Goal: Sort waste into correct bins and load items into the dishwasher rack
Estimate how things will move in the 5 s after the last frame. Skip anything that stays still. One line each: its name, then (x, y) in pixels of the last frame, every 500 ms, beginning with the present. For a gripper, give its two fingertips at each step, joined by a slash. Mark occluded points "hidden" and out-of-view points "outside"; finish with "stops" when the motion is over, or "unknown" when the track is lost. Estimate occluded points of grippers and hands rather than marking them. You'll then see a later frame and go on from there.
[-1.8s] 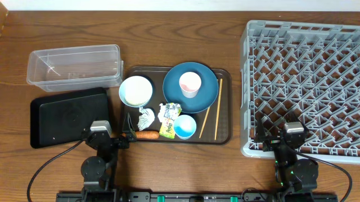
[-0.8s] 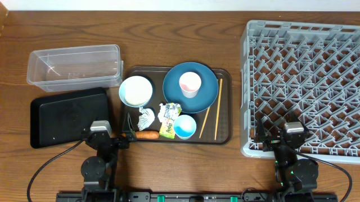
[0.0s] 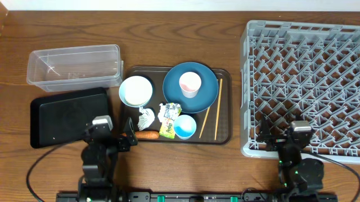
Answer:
robot's left gripper: (101, 122)/(129, 118) (101, 115)/(131, 111) (103, 125)/(133, 120) (115, 108)/(142, 102) (134, 120)/(156, 117) (139, 115)/(158, 114) (144, 117)/(149, 117) (143, 106)/(144, 106) (110, 55)/(111, 55) (94, 57)/(111, 51) (124, 79)/(141, 76)
robot's right gripper: (263, 114)/(296, 113) (265, 104)/(298, 102) (258, 105)/(290, 103) stops

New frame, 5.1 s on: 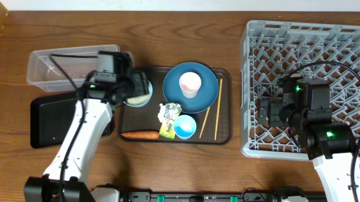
light blue cup: (184, 127) (184, 127) (184, 127) (184, 127) (186, 125) (187, 119) (185, 117) (187, 119) (187, 122) (186, 124) (184, 126)
robot's left gripper: (135, 88)/(152, 86) (163, 105)/(179, 106) (170, 112)/(185, 114) (174, 113)/(183, 114) (177, 114)/(186, 115) (179, 112)/(180, 112) (175, 110)/(176, 110) (176, 111)/(176, 111) (178, 115)/(179, 115) (176, 115)/(181, 116) (173, 116)/(182, 118)

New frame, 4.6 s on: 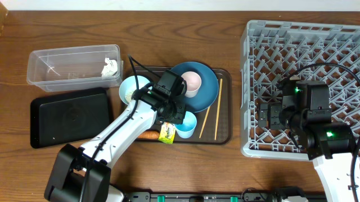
yellow-green foil wrapper: (169, 127) (168, 126) (168, 126) (168, 126) (167, 126) (156, 114) (114, 69) (93, 67) (93, 68) stops
robot's left gripper: (176, 115)/(181, 116) (173, 115)/(182, 117) (174, 110)/(185, 113) (174, 110)/(184, 112) (178, 110)/(179, 110) (159, 94)/(159, 94) (92, 45)/(93, 45) (74, 48)/(86, 43) (140, 99)/(154, 97) (166, 128)/(178, 129) (176, 132)/(177, 132)

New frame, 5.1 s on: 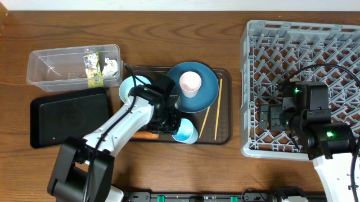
light blue cup: (185, 131) (189, 94) (200, 84) (207, 87) (213, 91) (216, 85) (286, 71) (326, 98) (358, 125) stops
robot's left gripper: (176, 133)/(176, 133) (179, 94)/(179, 94) (192, 86)/(192, 86) (203, 94)/(204, 94) (205, 95)/(206, 95) (183, 99)/(189, 96) (139, 104)/(148, 103) (136, 104)/(145, 103) (136, 104)/(145, 103) (135, 105)/(146, 104) (137, 88)/(148, 88)
robot's right gripper: (258, 111)/(289, 109) (251, 92)/(279, 90) (222, 99)/(225, 80) (217, 104)/(215, 84) (216, 102)/(215, 87) (217, 92)/(223, 84) (291, 76)/(308, 79) outside outside (358, 113)/outside (343, 92)/outside

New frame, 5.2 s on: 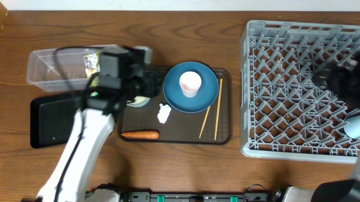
pale pink cup: (190, 84) (189, 85) (190, 87) (185, 72) (185, 73) (187, 79) (190, 79) (191, 79) (192, 79) (191, 79) (204, 74)
robot's left gripper: (153, 76)/(165, 78) (176, 81)/(186, 83) (181, 85)/(182, 85) (174, 69)/(174, 69) (183, 79)/(183, 79) (181, 79)/(181, 79) (183, 80)/(183, 79) (183, 78)/(183, 78) (185, 79)/(185, 79) (185, 80)/(185, 79) (178, 82)/(183, 78)
robot's right gripper: (310, 76)/(337, 91) (274, 78)/(303, 83) (276, 79)/(306, 84) (264, 72)/(290, 71) (215, 88)/(220, 71) (202, 91)/(203, 72) (203, 98)/(206, 81) (203, 95)/(203, 76) (197, 95)/(195, 77) (197, 92)/(196, 78) (198, 90)/(203, 81)

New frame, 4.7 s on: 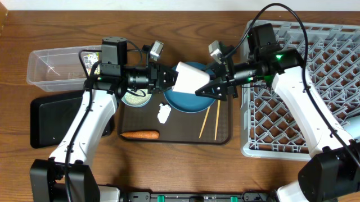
pale pink cup: (191, 79) (213, 71) (300, 71) (349, 95) (348, 106) (342, 110) stops
robot's left gripper: (184, 80)/(186, 78) (164, 89)/(174, 86) (130, 89)/(145, 88) (128, 91)/(144, 89) (128, 91)/(144, 90) (128, 93)/(144, 91) (127, 96)/(144, 94) (140, 106)/(157, 105) (152, 111)/(168, 112) (157, 111)/(166, 111) (162, 114)/(164, 114)
robot's right gripper: (196, 92)/(194, 78) (219, 81)/(229, 75) (305, 75)/(322, 80) (351, 98)/outside (343, 106)/(358, 118) (337, 101)/outside (326, 79)/(350, 96) (266, 78)/(294, 80) (258, 81)/(287, 81) stops

